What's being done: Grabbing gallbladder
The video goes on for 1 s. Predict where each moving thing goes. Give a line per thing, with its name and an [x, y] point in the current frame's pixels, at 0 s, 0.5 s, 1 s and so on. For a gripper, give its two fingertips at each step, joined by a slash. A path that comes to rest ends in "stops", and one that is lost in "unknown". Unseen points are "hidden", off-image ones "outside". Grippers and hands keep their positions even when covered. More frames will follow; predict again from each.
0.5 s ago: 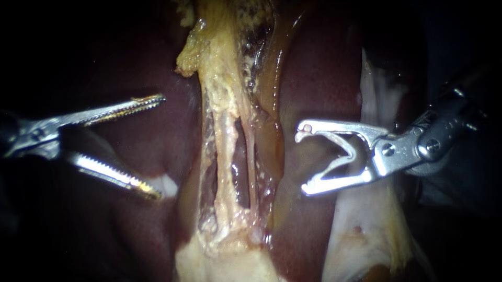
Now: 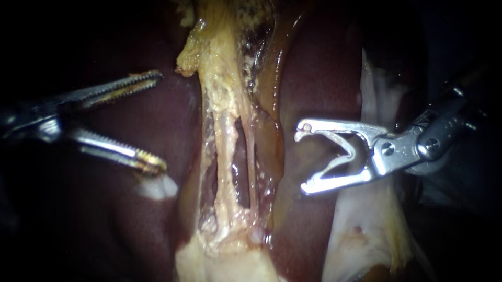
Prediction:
left gripper: [160, 75]/[166, 170] [188, 35]/[203, 103] [201, 33]/[220, 74]

